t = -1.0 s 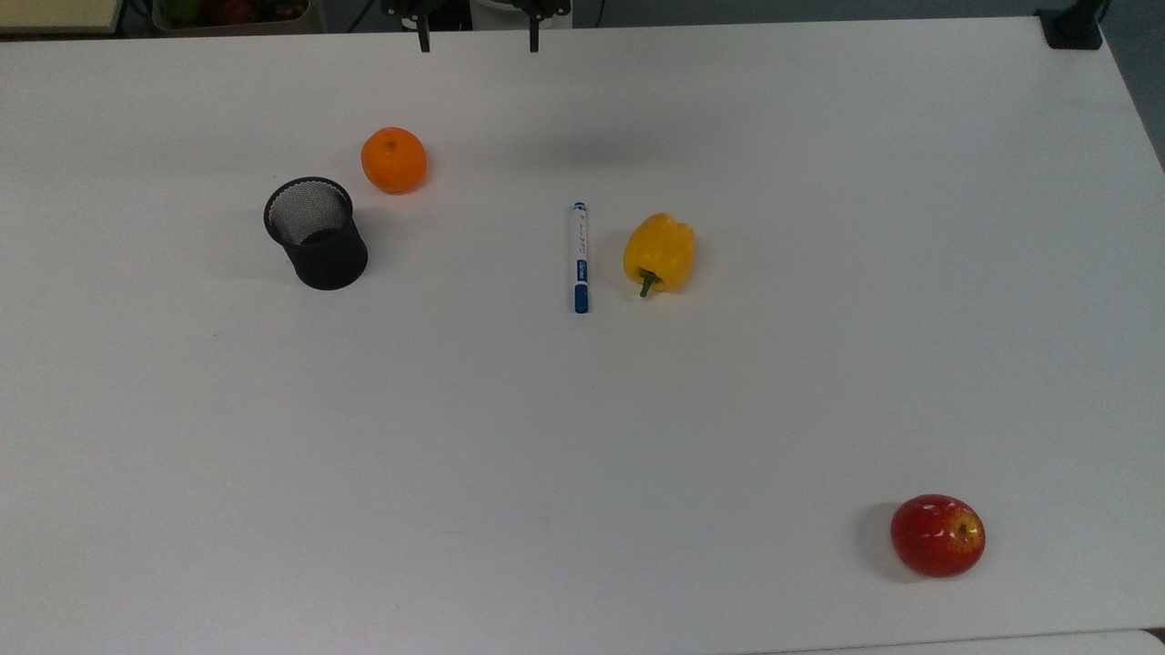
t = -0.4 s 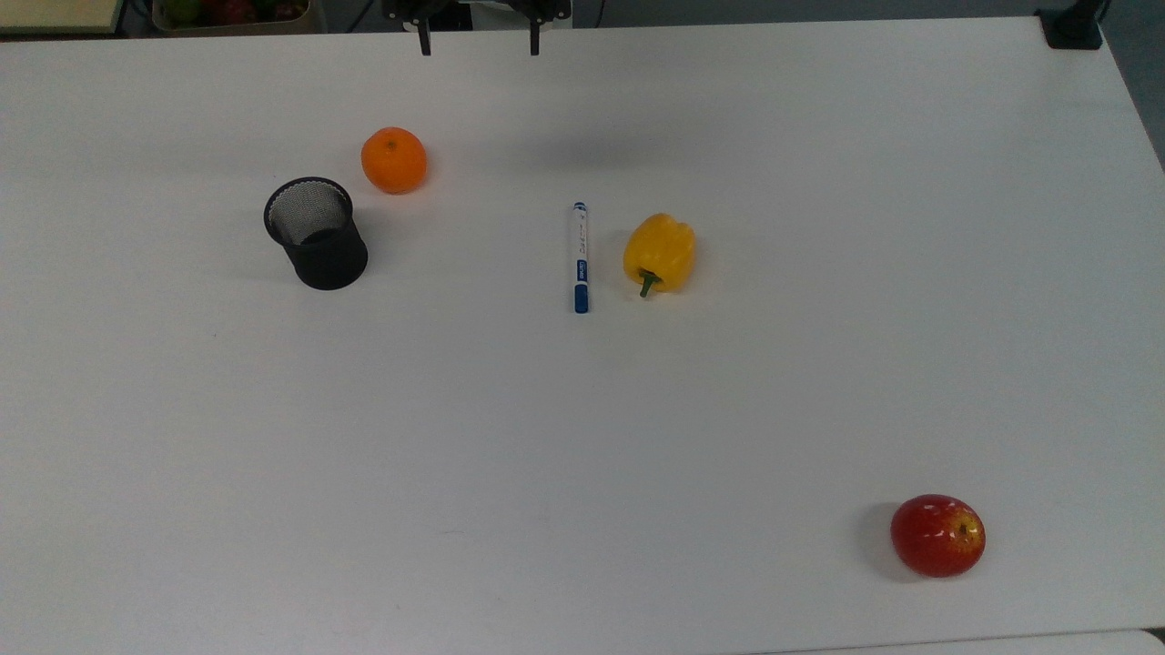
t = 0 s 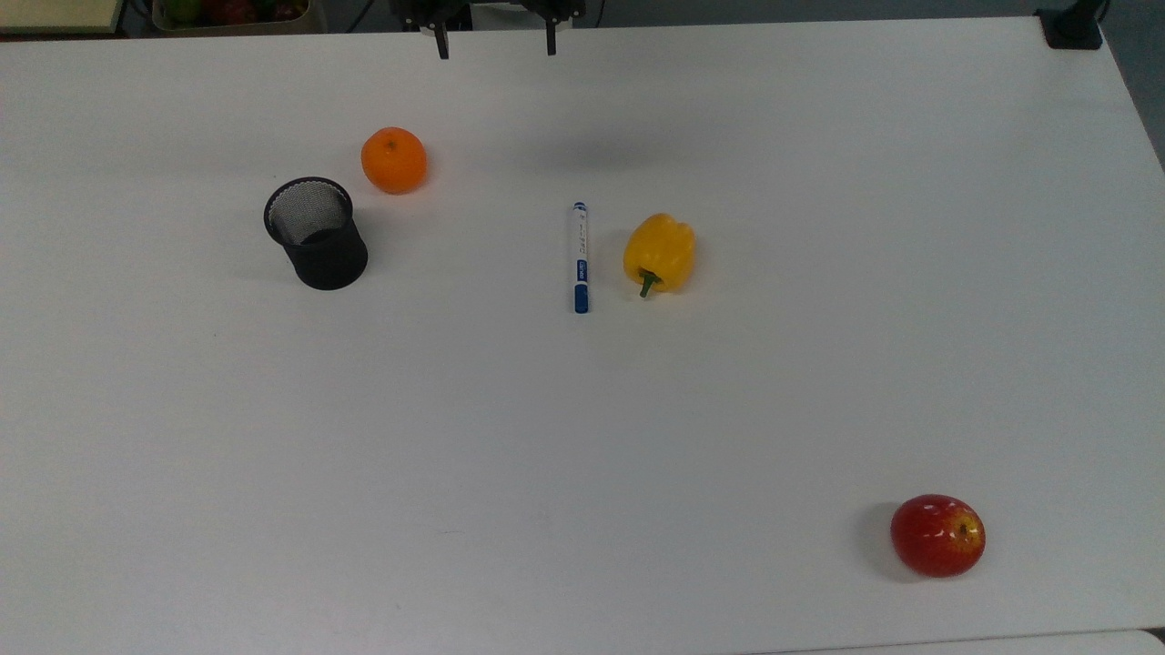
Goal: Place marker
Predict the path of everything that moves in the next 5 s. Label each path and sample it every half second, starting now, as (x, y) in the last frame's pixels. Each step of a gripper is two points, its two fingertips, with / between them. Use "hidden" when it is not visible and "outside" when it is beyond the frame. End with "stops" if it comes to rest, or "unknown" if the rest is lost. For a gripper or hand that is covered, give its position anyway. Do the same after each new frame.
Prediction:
blue and white marker: (581, 258) (581, 258) (581, 258) (581, 258) (581, 258) (581, 258) (581, 258) (580, 258) (577, 258) (564, 225) (514, 161)
gripper: (449, 55)/(545, 51) (473, 80)/(568, 87) (478, 109)/(570, 118) (502, 196)/(586, 203) (507, 242)/(585, 248) (543, 268)/(612, 269) (561, 283)/(598, 284) (562, 291)/(592, 292) (571, 292)/(584, 293) (557, 267)/(571, 268) (504, 195)/(520, 197)

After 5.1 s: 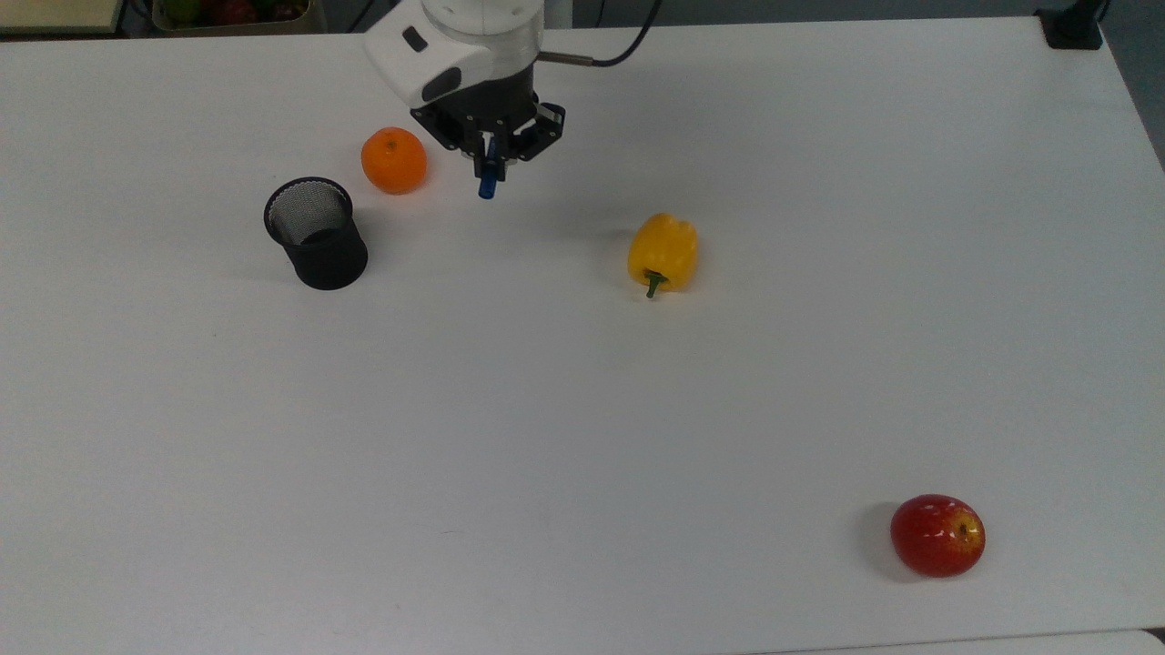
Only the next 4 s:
blue and white marker: (499, 142) (376, 131) (288, 157) (261, 205) (280, 227) (299, 224) (316, 234) stops
gripper: (485, 175)/(500, 177) (340, 154)/(356, 157) (236, 195)/(253, 200) (234, 234)/(250, 239) (253, 256)/(268, 261) (251, 255)/(281, 264) (231, 236)/(314, 260) (337, 185)/(430, 199) (410, 57)/(508, 63)

